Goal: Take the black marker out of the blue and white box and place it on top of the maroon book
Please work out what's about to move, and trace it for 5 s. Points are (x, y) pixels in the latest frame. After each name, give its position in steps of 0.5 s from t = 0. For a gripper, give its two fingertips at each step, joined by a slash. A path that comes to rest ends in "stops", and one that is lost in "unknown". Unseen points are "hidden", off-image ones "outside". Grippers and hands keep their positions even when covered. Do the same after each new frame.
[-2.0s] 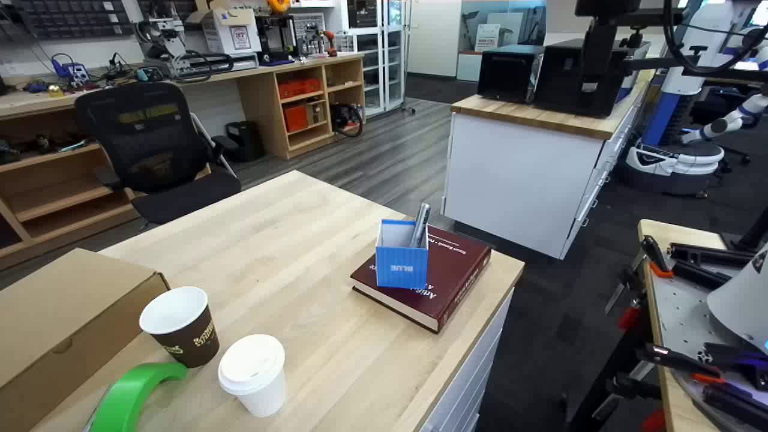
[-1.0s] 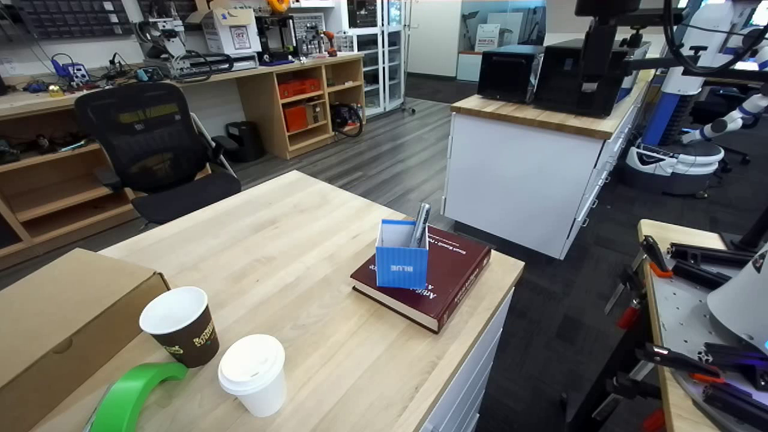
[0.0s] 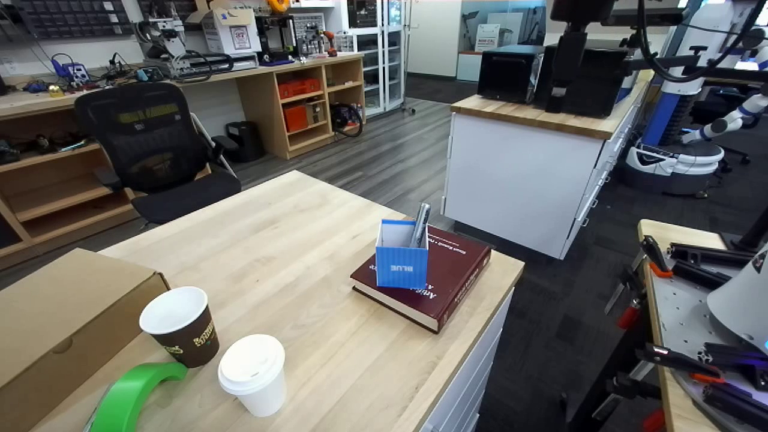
gripper: (555, 97)/(552, 111) (511, 114)/(509, 131) (484, 126)/(485, 146) (483, 126)/(484, 146) (456, 143)/(451, 163) (440, 164)/(433, 185) (433, 173)/(424, 193) (429, 185)/(418, 203) (432, 194)/(422, 212) (436, 198)/(426, 217) (432, 201)/(423, 219)

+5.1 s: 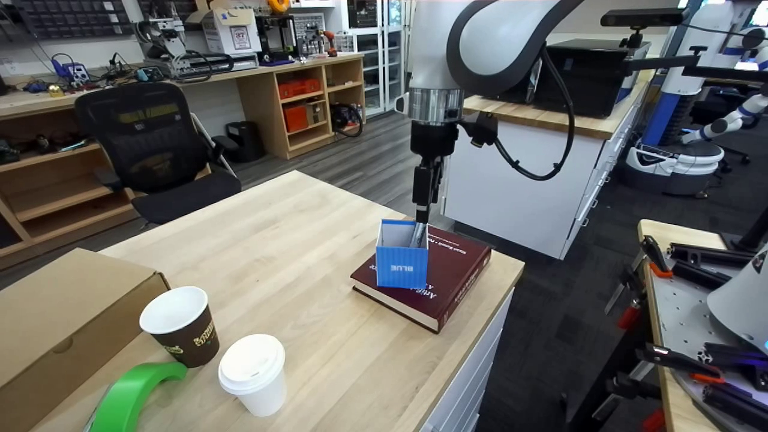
black and grey marker: (416, 235) (416, 235) (415, 238) (410, 233) (404, 211) (401, 176) (411, 175) (421, 174) (430, 173) (430, 175) (429, 184)
gripper: (432, 202)/(423, 220) (427, 208)/(420, 223) (422, 213)/(419, 220) (418, 210)/(415, 215) (410, 188)/(408, 193) (409, 149)/(407, 153) (418, 122)/(415, 126) (430, 139)/(427, 144) (437, 152)/(434, 157) (441, 155)/(438, 160) (436, 164)/(432, 169)

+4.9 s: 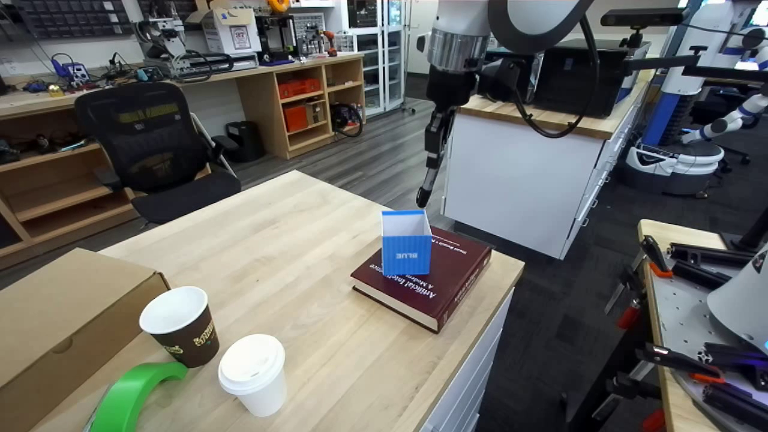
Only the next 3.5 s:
black and grey marker: (428, 181) (433, 205) (437, 215) (440, 222) (453, 228) (454, 235) (455, 240) (457, 245)
gripper: (435, 161)/(432, 166) (441, 184)/(438, 189) (443, 196)/(439, 201) (455, 204)/(452, 210) (475, 223)/(473, 229) (476, 232)/(474, 239) (471, 240)/(469, 248) (467, 229)/(461, 248)

